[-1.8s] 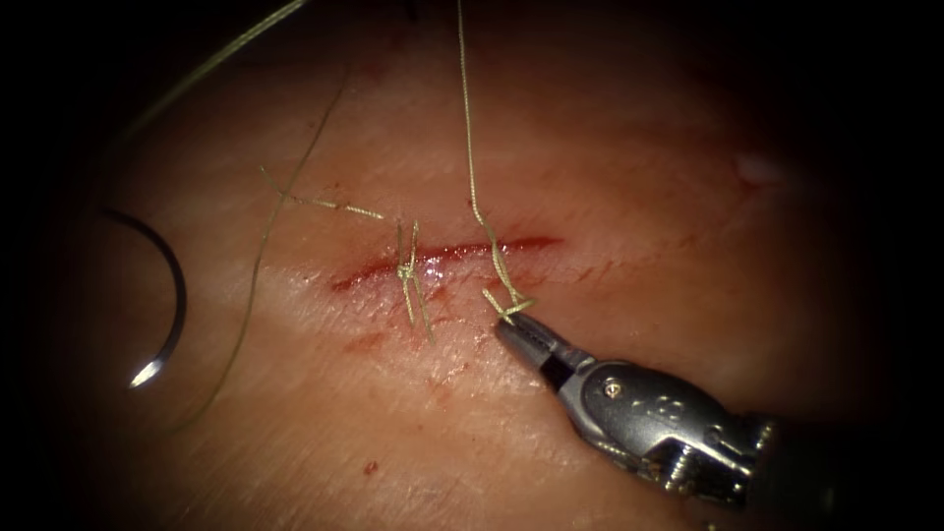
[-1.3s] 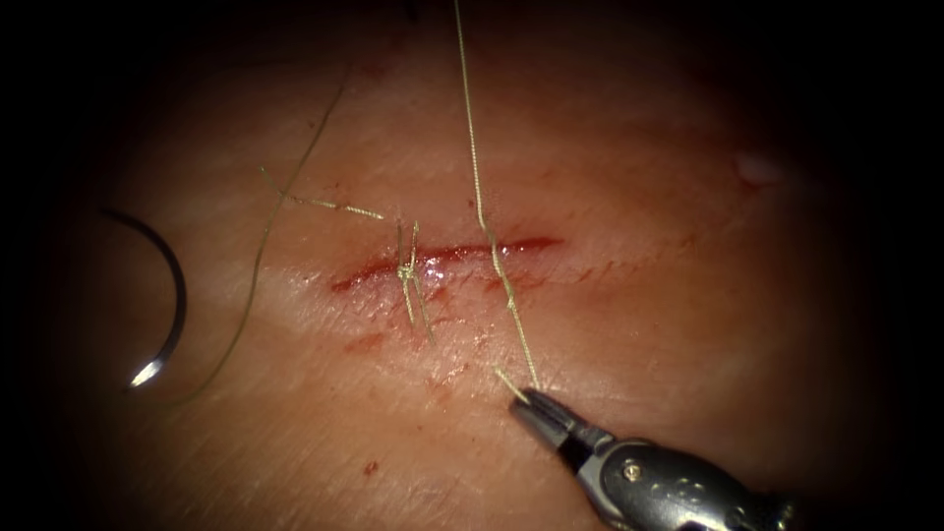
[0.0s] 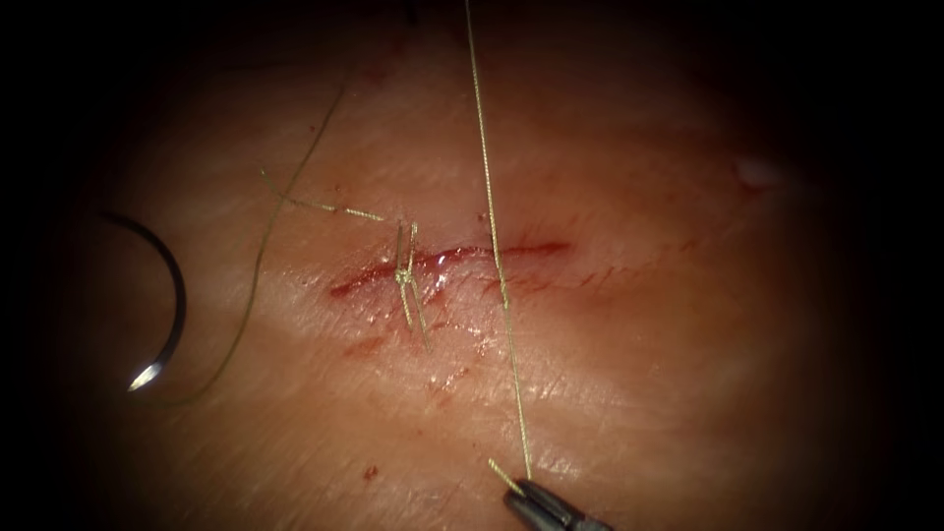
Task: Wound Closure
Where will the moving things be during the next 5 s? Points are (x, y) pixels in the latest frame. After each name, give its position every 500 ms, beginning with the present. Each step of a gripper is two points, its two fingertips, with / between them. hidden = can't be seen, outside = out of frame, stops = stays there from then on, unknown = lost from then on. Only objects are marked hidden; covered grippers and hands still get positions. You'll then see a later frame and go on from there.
green suture thread: (496, 248) (485, 242) (465, 214) (446, 229) (428, 243) (398, 273) (432, 302) (450, 285) (455, 285) (465, 280) (472, 289)
left gripper: outside outside outside outside (487, 165)/(490, 187) (490, 273)/(493, 296) (522, 375)/(524, 395) (468, 308)/(466, 324) (468, 277)/(466, 292) (484, 258)/(482, 274) (485, 257)/(485, 273)
right gripper: (518, 482)/(506, 499) (499, 485)/(487, 500) (496, 478)/(488, 485) (473, 376)/(455, 429) (450, 274)/(422, 373) (333, 236)/(327, 246) (295, 167)/(289, 177) (398, 165)/(395, 180) (451, 228)/(499, 290) (487, 298)/(569, 370) (528, 422)/(618, 456)

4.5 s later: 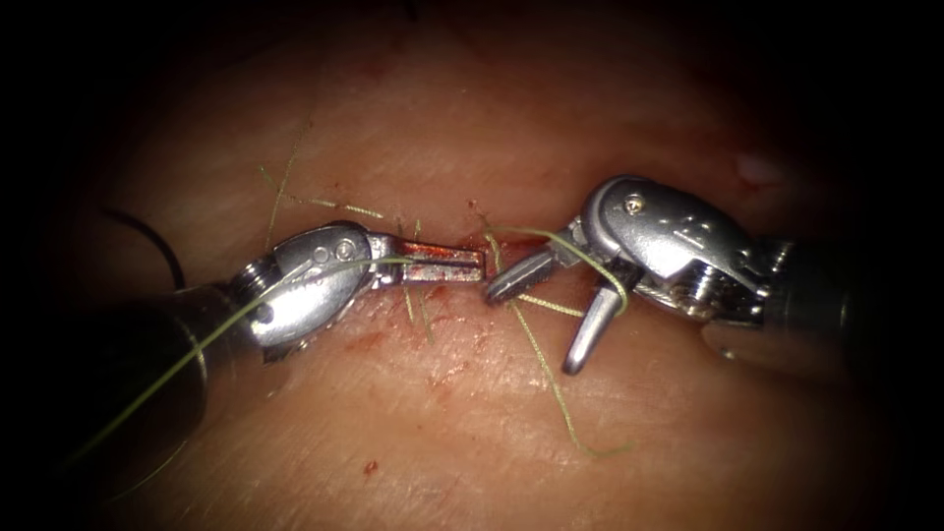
green suture thread: (465, 280) (472, 289) (478, 294) (473, 297) (466, 311) (494, 311) (509, 304) (505, 288) (508, 280) stops
left gripper: (484, 258)/(482, 274) (485, 257)/(485, 273) (491, 264)/(490, 279) (489, 265)/(487, 281) (487, 345)/(487, 362) (508, 450)/(507, 468) outside outside outside outside outside
right gripper: (487, 298)/(569, 370) (528, 422)/(618, 456) (525, 400)/(611, 432) (541, 455)/(568, 464) (527, 395)/(539, 403) (509, 282)/(521, 293) (492, 180)/(500, 192) (446, 120)/(450, 132) (430, 93)/(433, 105) stops

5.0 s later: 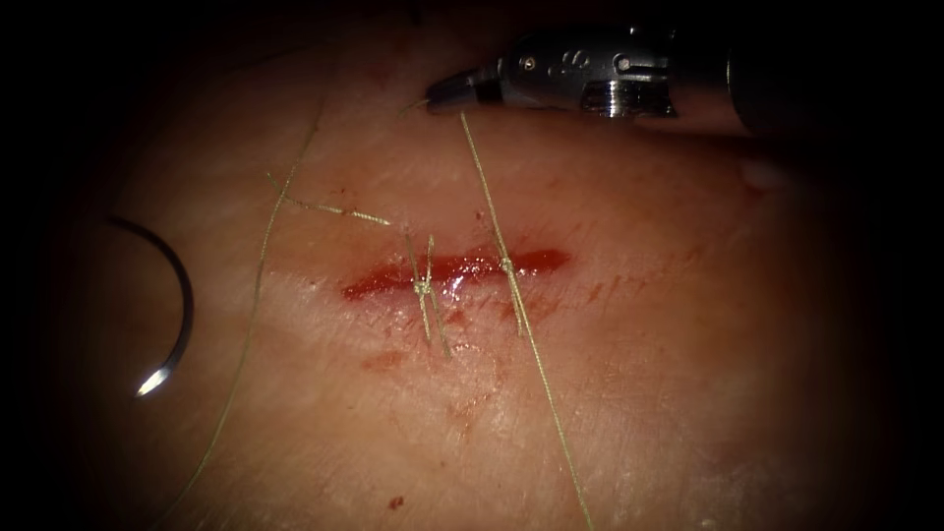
green suture thread: (512, 283) (507, 285) (502, 287) (506, 294) (473, 295) (479, 230) (476, 220) (470, 224) (466, 222) (473, 226) (482, 224)
left gripper: outside outside outside (693, 460)/(687, 493) (624, 341)/(619, 370) (571, 160)/(569, 182) (540, 158)/(538, 175) (514, 175)/(512, 190) (495, 191)/(492, 205) (502, 198)/(499, 212) (539, 191)/(536, 204)
right gripper: (426, 94)/(429, 106) (519, 83)/(513, 130) (613, 72)/(597, 154) (461, 155)/(445, 253) (388, 227)/(381, 311) (370, 272)/(375, 368) (381, 268)/(383, 371) (393, 249)/(381, 349) (446, 195)/(419, 286) (513, 152)/(474, 217) (561, 130)/(510, 159)

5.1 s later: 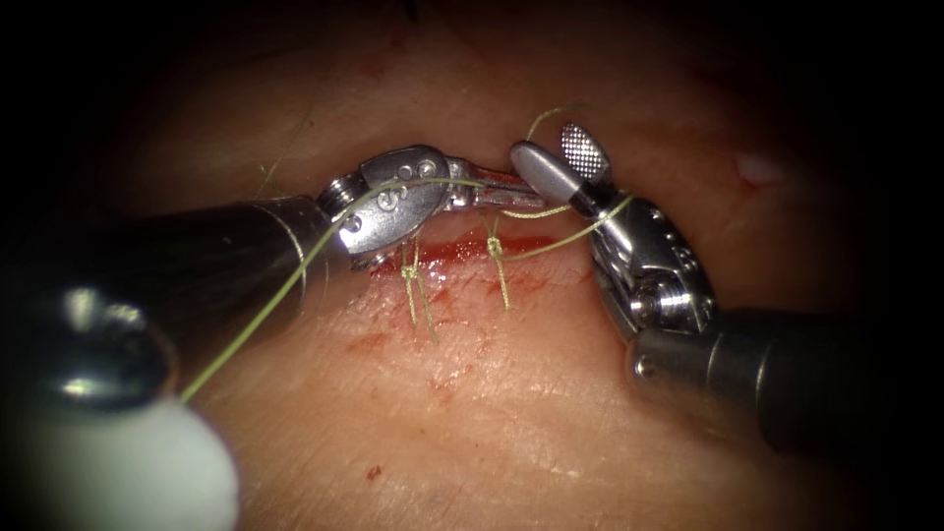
green suture thread: (484, 223) (487, 218) (481, 215) (479, 215) (471, 207) (470, 201) (479, 208) (488, 225) (490, 239) (491, 247) (491, 255)
left gripper: (547, 189)/(544, 202) (552, 181)/(550, 195) (551, 176)/(548, 189) (541, 175)/(538, 188) (501, 143)/(500, 156) (479, 77)/(479, 90) outside outside outside outside outside
right gripper: (569, 127)/(516, 148) (577, 134)/(522, 142) (538, 121)/(485, 129) (509, 125)/(485, 131) (513, 169)/(500, 176) (511, 250)/(500, 259) (505, 317)/(496, 329) (498, 371)/(489, 384) (492, 408)/(483, 422) (487, 425)/(478, 440) (479, 440)/(471, 455)

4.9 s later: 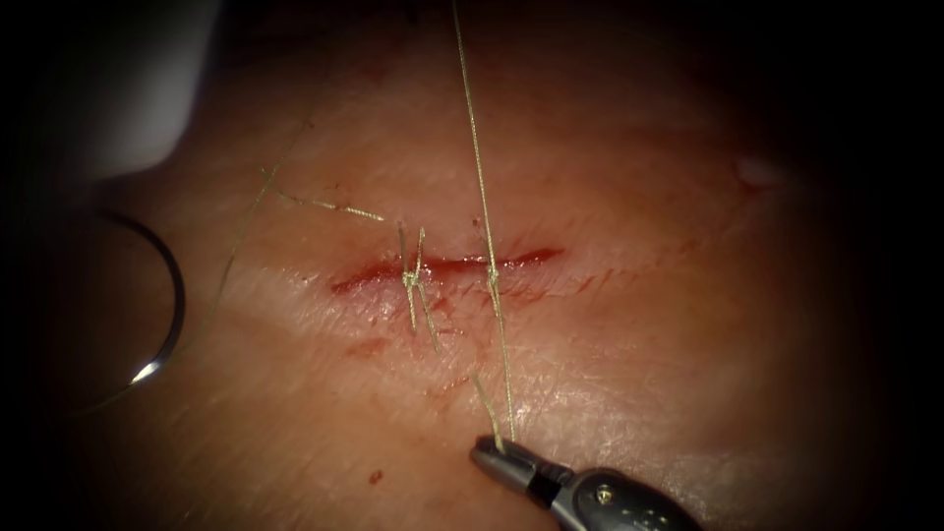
green suture thread: (491, 254) (488, 258) (490, 260) (492, 261) (494, 263) (494, 263) (494, 263) (491, 263) (493, 276) (495, 290) (506, 304)
right gripper: (481, 438)/(472, 453) (474, 447)/(465, 462) (491, 403)/(477, 450) (509, 359)/(489, 438) (527, 316)/(501, 426) (515, 192)/(478, 265) (453, 152)/(411, 220) (409, 143)/(367, 211) (462, 160)/(421, 232) (515, 176)/(475, 253) (567, 201)/(529, 280)

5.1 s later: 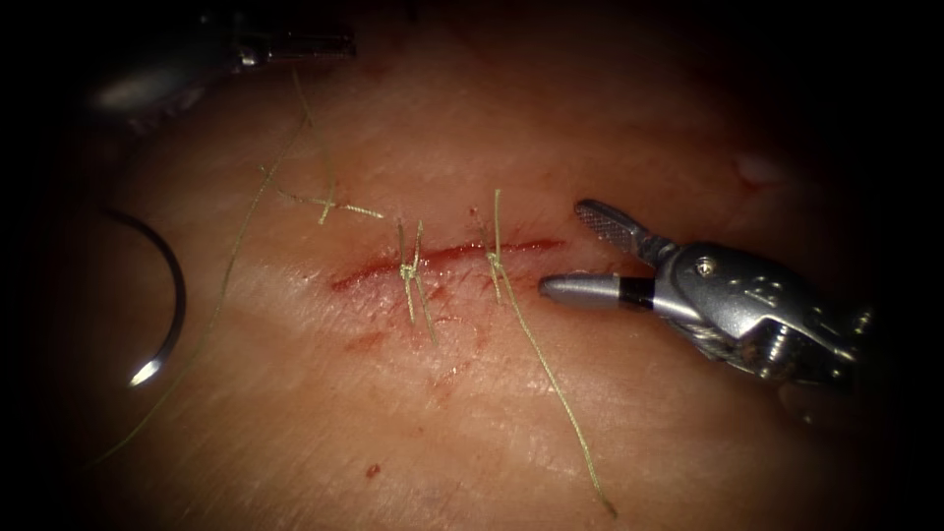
green suture thread: (509, 307) (516, 317) (516, 317) (516, 317) (516, 317) (516, 317) (516, 317) (507, 305) (495, 289) (490, 283) (487, 285)
left gripper: (354, 37)/(354, 52) (299, 71)/(307, 146) (265, 223)/(263, 242) (423, 281)/(414, 349) (573, 369)/(558, 476) (616, 430)/(601, 525) (619, 469)/(613, 500) (576, 430)/(573, 447) (522, 371)/(520, 390) (504, 348)/(503, 368) (514, 356)/(511, 376)
right gripper: (577, 207)/(540, 286) (571, 209)/(534, 289) (558, 227)/(518, 308) (606, 233)/(571, 313) (706, 237)/(674, 316) (706, 250)/(675, 331) (701, 263)/(668, 344) (628, 244)/(597, 331) (537, 217)/(508, 312) (467, 220)/(441, 316) (418, 225)/(400, 319)

